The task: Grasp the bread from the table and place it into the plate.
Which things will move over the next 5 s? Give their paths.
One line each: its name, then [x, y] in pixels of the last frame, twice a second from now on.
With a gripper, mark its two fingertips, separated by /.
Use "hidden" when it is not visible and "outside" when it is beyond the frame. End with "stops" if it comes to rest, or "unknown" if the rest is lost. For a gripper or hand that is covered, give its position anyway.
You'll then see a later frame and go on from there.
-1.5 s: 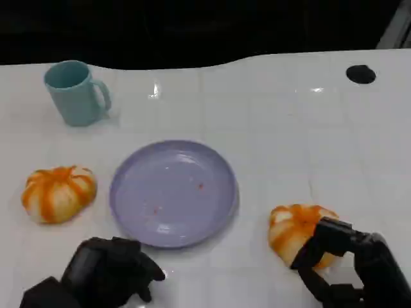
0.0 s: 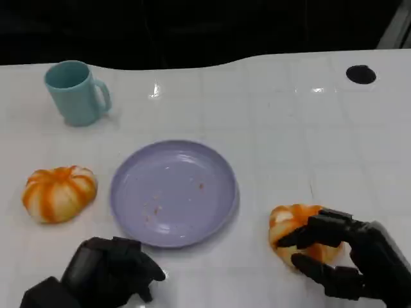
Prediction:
orange striped bread roll: [304, 237] [304, 237] [304, 237] [302, 234] [295, 222] [287, 210] [252, 191] [208, 182] [175, 187] [153, 212] [153, 212]
right gripper: [293, 258]/[277, 243] [301, 265]/[278, 232] [310, 271]/[279, 220] [313, 273]/[279, 209] [298, 258]/[275, 203] [282, 242]/[272, 198] [249, 222]/[238, 178] [212, 212]/[193, 168] [186, 213]/[161, 161] [183, 225]/[153, 157] [212, 228]/[192, 161]

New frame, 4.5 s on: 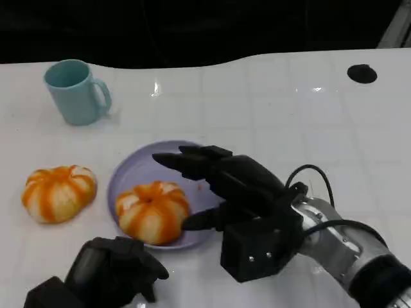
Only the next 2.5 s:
right gripper: [183, 225]/[153, 157] [212, 228]/[192, 161] [268, 241]/[248, 219] [285, 252]/[267, 238] [301, 262]/[285, 257] [315, 271]/[301, 272]

